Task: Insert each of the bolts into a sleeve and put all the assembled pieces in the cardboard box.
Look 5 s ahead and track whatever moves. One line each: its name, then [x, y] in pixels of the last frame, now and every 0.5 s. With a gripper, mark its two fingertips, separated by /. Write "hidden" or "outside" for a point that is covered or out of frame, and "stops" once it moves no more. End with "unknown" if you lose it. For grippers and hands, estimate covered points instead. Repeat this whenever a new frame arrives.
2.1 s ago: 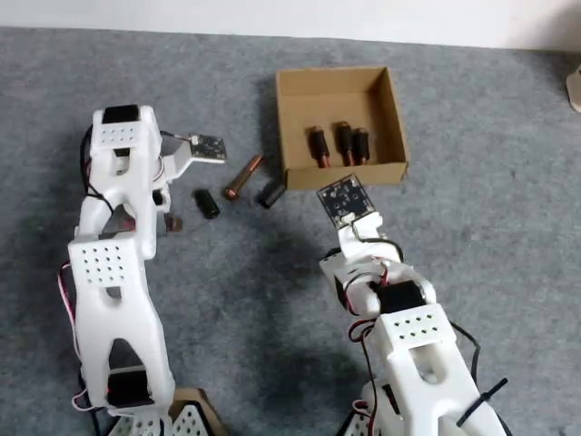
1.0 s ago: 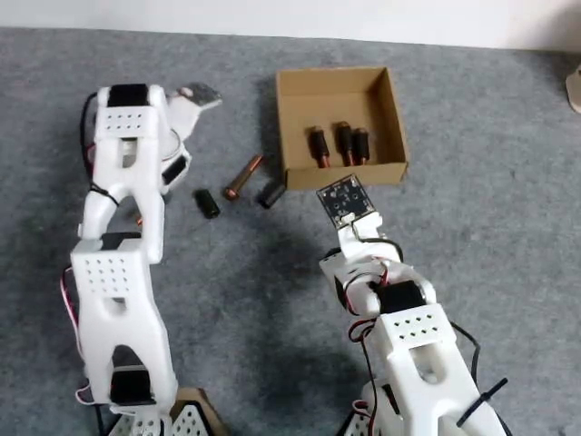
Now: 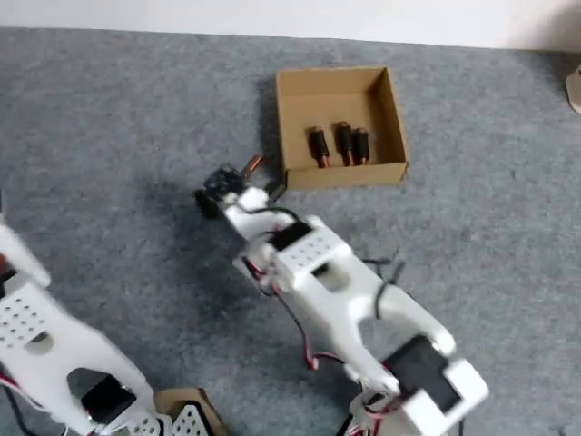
copper bolt: hidden hidden hidden hidden hidden hidden hidden hidden [86, 231] [116, 250] [139, 272]
black sleeve: [206, 203] hidden hidden hidden hidden hidden [217, 223] hidden [256, 195] [280, 210] [302, 223]
left gripper: outside outside outside outside outside outside outside [0, 216]/[9, 216] [62, 220]/[75, 218] [109, 237]/[123, 237] [134, 255]/[149, 257]
right gripper: [253, 269]/[276, 252] [226, 244]/[251, 226] [199, 219]/[226, 200] [193, 215]/[218, 197] [198, 212]/[217, 200] [202, 216]/[219, 206] [205, 223]/[222, 212] [203, 206]/[221, 195] [234, 196]/[253, 186] [266, 208]/[286, 198] [290, 221]/[311, 211]

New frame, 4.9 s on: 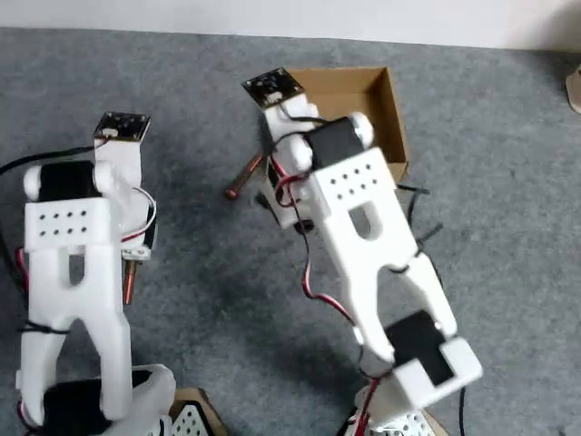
copper bolt: [131, 272] [171, 273] hidden hidden [212, 211] [215, 199] [221, 194] [232, 192] [243, 189] [261, 193] [283, 203]
black sleeve: [302, 223] hidden hidden [320, 241] [322, 247] [322, 251] [321, 249] [318, 243] [315, 238] stops
left gripper: [125, 255]/[140, 257] [169, 254]/[183, 259] [188, 243]/[202, 248] [201, 227]/[216, 232] [205, 208]/[222, 211] [208, 196]/[226, 199] [213, 191]/[231, 191] [222, 188]/[241, 184] [231, 184]/[250, 176] [248, 187]/[266, 178] [271, 193]/[288, 186]
right gripper: [287, 219]/[308, 209] [304, 229]/[325, 218] [305, 235]/[326, 224] [307, 240]/[327, 230] [310, 244]/[330, 235] [310, 246]/[330, 237] [307, 243]/[329, 234] [304, 237]/[325, 227] [300, 230]/[321, 220] stops

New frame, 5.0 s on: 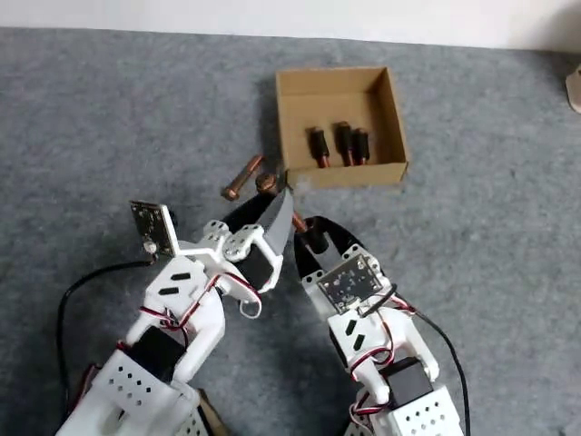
copper bolt: [283, 203] [287, 202] [283, 201] [260, 187] [270, 200] [281, 213] [291, 226] [300, 237] [312, 252] [329, 270] [338, 241]
black sleeve: [314, 235] [307, 239] [302, 241] [302, 241] [302, 242] [302, 243] [303, 243] [304, 243] [308, 249] [327, 268] [337, 239]
left gripper: [271, 193]/[288, 186] [273, 193]/[293, 186] [270, 193]/[289, 184] [246, 181]/[264, 173] [257, 194]/[276, 187] [268, 207]/[287, 201] [278, 218]/[297, 213] [279, 223]/[311, 223] [272, 224]/[339, 235] [258, 227]/[321, 227] [252, 222]/[302, 218]
right gripper: [299, 228]/[320, 217] [292, 233]/[313, 220] [288, 235]/[309, 223] [288, 234]/[308, 222] [288, 235]/[307, 222] [288, 236]/[307, 223] [288, 237]/[307, 224] [288, 238]/[309, 225] [290, 241]/[311, 227] [304, 250]/[325, 238] [318, 226]/[339, 216]

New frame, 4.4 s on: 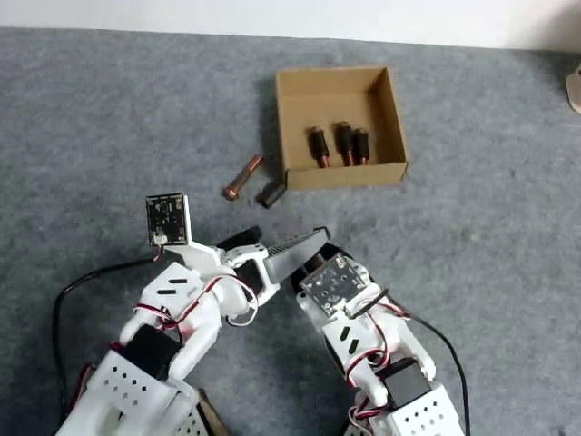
copper bolt: [327, 276] [336, 247] [346, 217] [351, 200] hidden hidden hidden hidden hidden hidden [381, 139]
black sleeve: [325, 273] [335, 244] [345, 215] [350, 198] hidden hidden hidden hidden hidden hidden [380, 135]
bolt with black sleeve: [320, 147] [320, 147] [320, 147] [320, 147] [320, 147] [320, 147] [322, 147] [326, 147] [331, 146] [334, 146] [337, 146]
left gripper: [259, 228]/[325, 229] [253, 223]/[305, 219] [248, 218]/[286, 210] [244, 215]/[271, 206] [243, 215]/[262, 209] [243, 215]/[254, 213] [243, 214]/[249, 215] stops
right gripper: [301, 255]/[322, 243] [315, 231]/[336, 221] [329, 206]/[350, 199] [342, 183]/[363, 177] [353, 161]/[373, 156] [363, 139]/[384, 135] [369, 128]/[390, 124] [368, 133]/[390, 129] [368, 138]/[389, 134] [370, 135]/[397, 132] [374, 133]/[404, 132]

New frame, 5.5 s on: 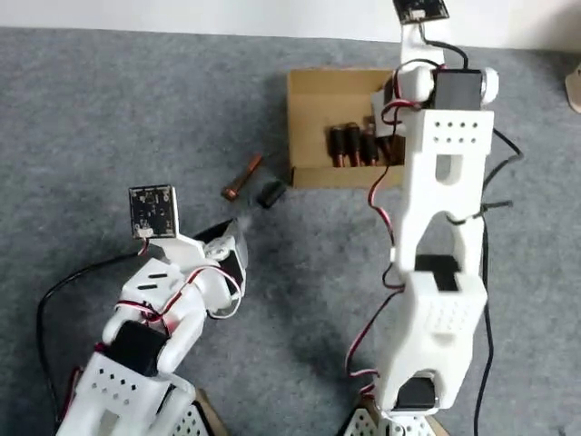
left gripper: [231, 219]/[238, 220] [214, 219]/[221, 220] [197, 220]/[205, 221] [180, 220]/[188, 222] [192, 209]/[202, 213] [204, 198]/[216, 205] [209, 191]/[221, 203] [224, 193]/[237, 208] [222, 195]/[237, 216] [223, 180]/[236, 193] [227, 176]/[240, 186]
right gripper: [386, 137]/[409, 135] [383, 177]/[404, 174] [380, 216]/[399, 213] [377, 256]/[394, 253] [359, 259]/[373, 255] [342, 262]/[351, 258] [333, 268]/[341, 263] [312, 282]/[320, 276] [307, 285]/[314, 280] stops

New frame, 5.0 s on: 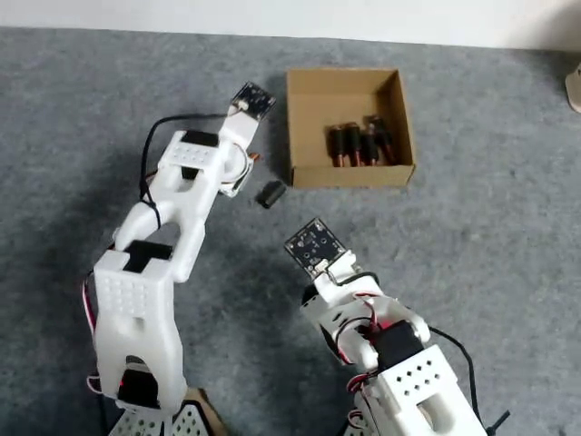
copper bolt: [239, 174] hidden [201, 178] [177, 203] [160, 227] [164, 245] hidden [172, 249] hidden hidden hidden
left gripper: [227, 176]/[240, 186] [231, 177]/[241, 185] [192, 183]/[204, 187] [173, 211]/[185, 209] [160, 238]/[170, 229] [166, 253]/[172, 241] [160, 259]/[212, 225] [155, 255]/[228, 254] [161, 248]/[215, 285] [170, 242]/[205, 287] [180, 236]/[195, 288]

